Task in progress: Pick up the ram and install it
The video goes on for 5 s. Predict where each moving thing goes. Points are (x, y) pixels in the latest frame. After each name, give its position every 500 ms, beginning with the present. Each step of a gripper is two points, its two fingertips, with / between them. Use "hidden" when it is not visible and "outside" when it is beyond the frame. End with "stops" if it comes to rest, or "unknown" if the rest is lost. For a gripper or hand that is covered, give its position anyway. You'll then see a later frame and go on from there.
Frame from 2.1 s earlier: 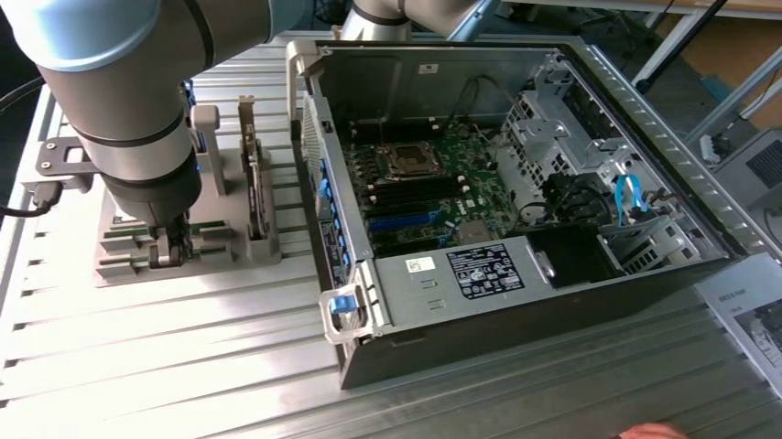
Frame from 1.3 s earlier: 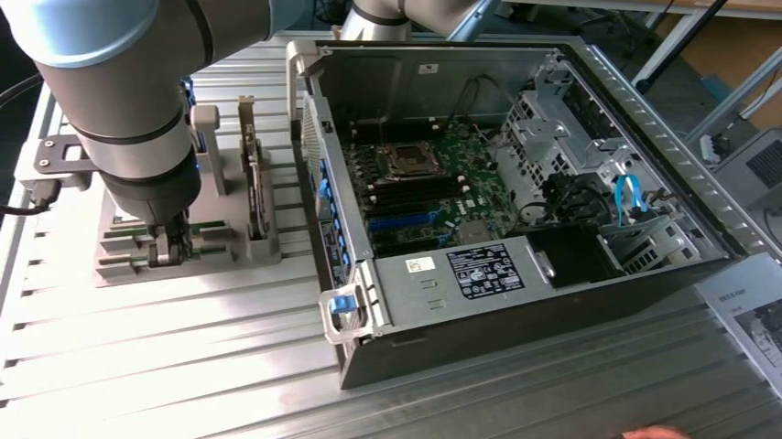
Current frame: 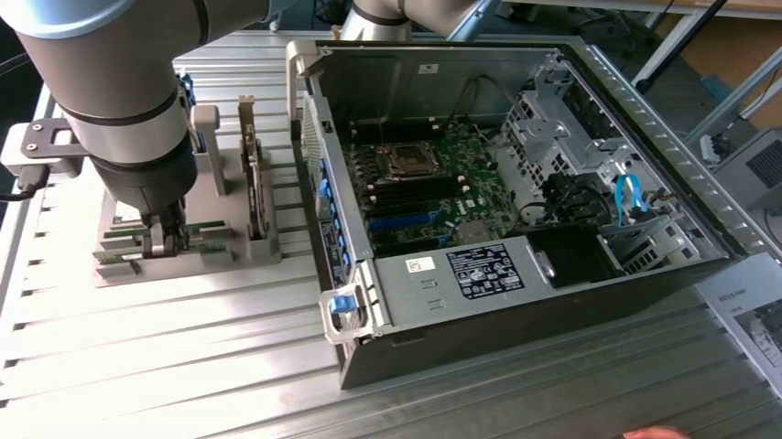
green RAM stick: (160, 251) (158, 248) (156, 245) (154, 241) (150, 236) (147, 231) (144, 227) (141, 221) (136, 213) (132, 207) (129, 201)
black robot gripper: (171, 250)/(171, 245) (170, 247)/(170, 242) (168, 244)/(168, 239) (166, 240)/(166, 235) (163, 235)/(163, 230) (160, 230)/(160, 225) (158, 226)/(158, 221) (155, 219)/(155, 215) (151, 212)/(151, 207) (147, 205)/(147, 200) (144, 199)/(144, 194)

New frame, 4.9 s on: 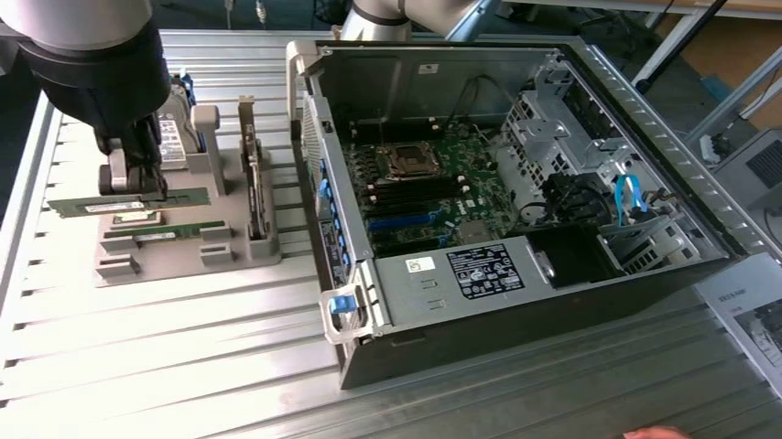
green RAM stick: (129, 202) (125, 195) (121, 188) (116, 179) (111, 171) (106, 165) (110, 163) (115, 163) (121, 162) (134, 161) (151, 160)
black robot gripper: (144, 200)/(144, 195) (142, 193)/(142, 188) (140, 186)/(140, 181) (137, 176)/(137, 171) (133, 167)/(133, 162) (130, 160)/(130, 155) (134, 158)/(134, 153) (140, 158)/(140, 153) (146, 157)/(146, 153) (158, 157)/(158, 152) (175, 155)/(175, 150)

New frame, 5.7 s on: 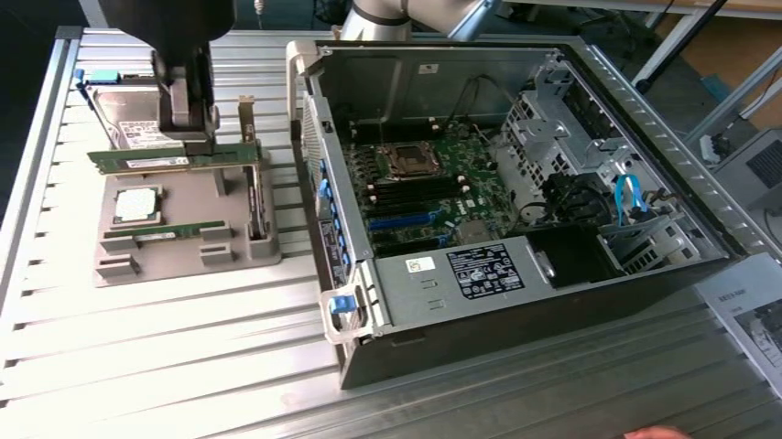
green RAM stick: (175, 159) (193, 157) (211, 155) (230, 154) (247, 153) (265, 152) (282, 151) (299, 150) (315, 148) (330, 147) (345, 146)
black robot gripper: (199, 154)/(199, 149) (218, 153)/(218, 148) (237, 151)/(237, 146) (255, 150)/(255, 145) (273, 149)/(273, 144) (290, 148)/(290, 143) (308, 147)/(308, 142) (325, 146)/(325, 141) (340, 145)/(340, 140) (355, 143)/(355, 139) (370, 142)/(370, 137)

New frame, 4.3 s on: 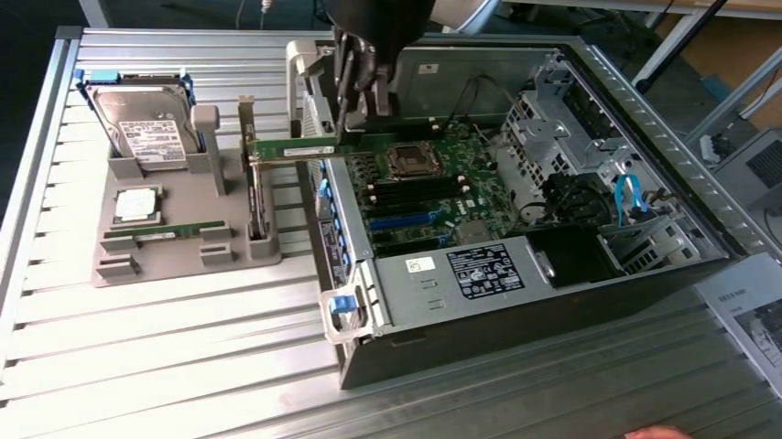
green RAM stick: (324, 148) (339, 146) (355, 145) (370, 144) (387, 142) (402, 141) (417, 140) (430, 139) (440, 137) (445, 135) (446, 133)
black robot gripper: (349, 144)/(349, 139) (364, 143)/(364, 138) (379, 141)/(379, 137) (393, 140)/(393, 135) (410, 138)/(410, 134) (425, 137)/(425, 132) (439, 136)/(438, 131) (453, 135)/(452, 130) (465, 134)/(463, 130) (470, 133)/(468, 128) (471, 130)/(469, 125)

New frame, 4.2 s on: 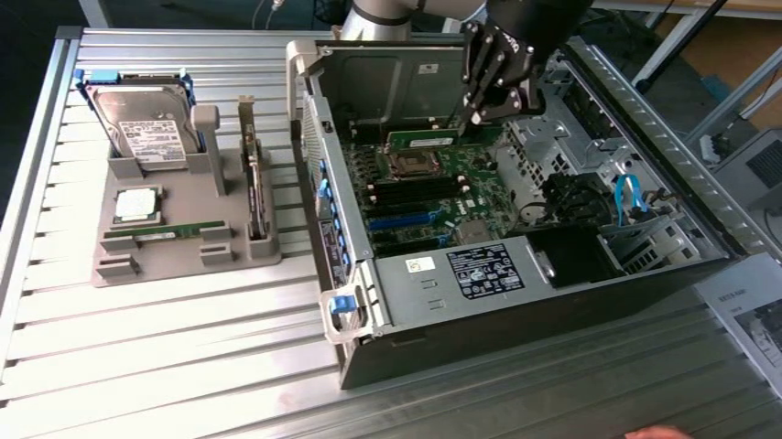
green RAM stick: (445, 137) (446, 134) (446, 132) (447, 130) (448, 128) (448, 123) (446, 117) stops
black robot gripper: (469, 134)/(468, 129) (470, 132)/(469, 127) (471, 129)/(470, 124) (472, 127)/(470, 122) (473, 124)/(471, 119) (471, 120)/(470, 115) (468, 114)/(466, 109) stops

